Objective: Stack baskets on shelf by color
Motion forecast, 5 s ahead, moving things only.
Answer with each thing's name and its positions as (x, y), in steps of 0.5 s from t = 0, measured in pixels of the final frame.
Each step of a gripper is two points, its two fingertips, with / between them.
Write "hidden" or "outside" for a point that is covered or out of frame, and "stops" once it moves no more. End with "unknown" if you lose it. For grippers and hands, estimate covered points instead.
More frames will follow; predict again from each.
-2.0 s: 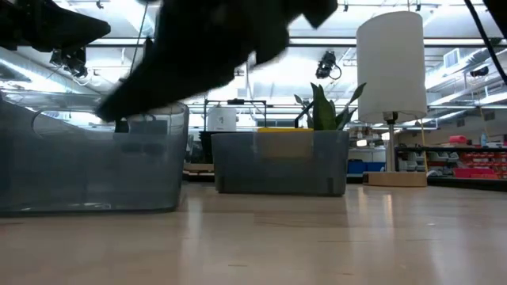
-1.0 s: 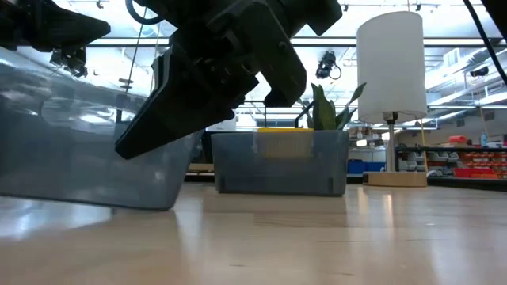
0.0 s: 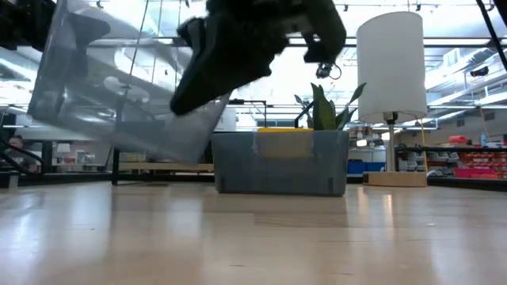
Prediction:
translucent gray basket: (133, 85) (178, 46) (220, 41) (251, 81) (273, 91) (284, 95) (298, 117) (294, 110) (289, 98) (286, 91) (285, 94)
translucent gray basket: (280, 162) (280, 162) (280, 162) (281, 163) (282, 163) (282, 163) (295, 163) (298, 162) (289, 161) stops
robot's right gripper: (175, 113)/(175, 113) (223, 56)/(223, 56) (275, 57)/(274, 57) (330, 92)/(330, 91) (345, 73)/(344, 73) (348, 84)/(348, 84) (362, 105)/(361, 105) (381, 97)/(380, 97) (374, 77)/(371, 77) stops

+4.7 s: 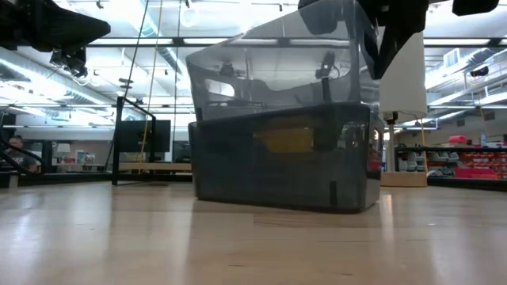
translucent gray basket: (285, 89) (285, 97) (281, 113) (275, 130) stops
translucent gray basket: (285, 160) (286, 160) (281, 160) (275, 159) stops
robot's right gripper: (377, 77)/(373, 77) (375, 75)/(366, 75) (359, 77)/(339, 75) (353, 31)/(332, 30) (341, 1)/(323, 7) (409, 2)/(395, 12) outside outside outside outside outside

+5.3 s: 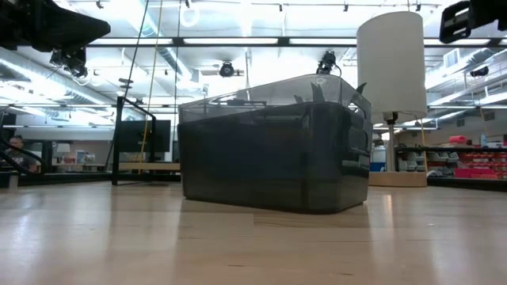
robot's left gripper: (109, 41)/(107, 39) (109, 41)/(107, 39) (109, 41)/(107, 39) (110, 29)/(108, 26) (116, 15)/(116, 14) (55, 40)/(55, 39) outside outside outside outside outside
robot's right gripper: outside (490, 10)/(469, 18) (488, 21)/(468, 29) stops

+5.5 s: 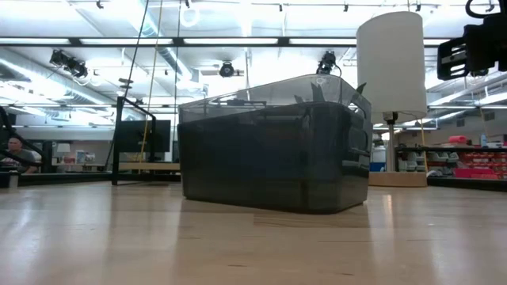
translucent gray basket: (274, 133) (274, 133) (274, 133) (274, 133) (274, 133) (274, 133) (274, 133) (274, 133) (220, 132) (151, 129) (120, 127)
translucent gray basket: (274, 159) (274, 159) (274, 159) (274, 159) (274, 159) (274, 159) (274, 159) (274, 159) (219, 158) (149, 155) (118, 154)
translucent gray basket: hidden hidden hidden (19, 10) (51, 29) (98, 40) (170, 37) (242, 33) (198, 48) (144, 63) (121, 88)
robot's left gripper: outside outside outside outside (47, 70)/(47, 69) outside outside outside (281, 25)/(283, 24) (216, 54)/(217, 53) (185, 52)/(197, 38)

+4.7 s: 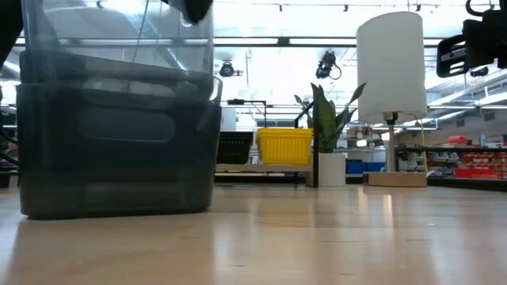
translucent gray basket: (120, 127) (120, 127) (120, 127) (129, 131) (132, 133) (129, 134) (117, 138) (111, 140) (111, 140) (111, 140) (108, 101)
translucent gray basket: (118, 154) (117, 154) (117, 154) (127, 155) (130, 156) (127, 156) (115, 157) (110, 158) (110, 158) (110, 158) (106, 120)
translucent gray basket: (119, 70) (122, 98) (122, 100) (131, 108) (134, 110) (131, 111) (118, 118) (112, 123) (112, 123) (112, 123) (109, 84)
robot's left gripper: (196, 53)/(200, 50) (170, 49)/(182, 24) (139, 80)/(139, 54) (177, 136)/(177, 138) (136, 95)/(121, 89) (139, 85)/(136, 84) (76, 132)/(75, 133) (62, 87)/(59, 86) (112, 105)/(93, 105) (78, 158)/(65, 162) (70, 99)/(68, 99)

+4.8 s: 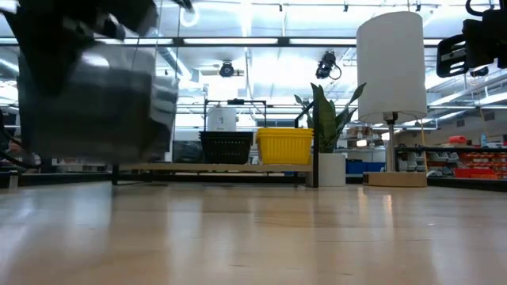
translucent gray basket: (97, 101) (130, 101) (164, 101) (169, 116) (167, 131) (170, 134) stops
translucent gray basket: (95, 121) (129, 116) (163, 111) (168, 126) (166, 141) (170, 142) stops
translucent gray basket: (98, 82) (131, 87) (164, 91) (169, 108) (167, 123) (171, 126) stops
robot's left gripper: (56, 127)/(55, 127) (127, 89)/(126, 89) (155, 108)/(155, 108) (158, 123)/(158, 123) (159, 127)/(154, 127) (186, 101)/(185, 101) (208, 57)/(209, 56) (201, 26)/(200, 22) (149, 26)/(141, 18) (110, 34)/(96, 25) (95, 30)/(79, 13)

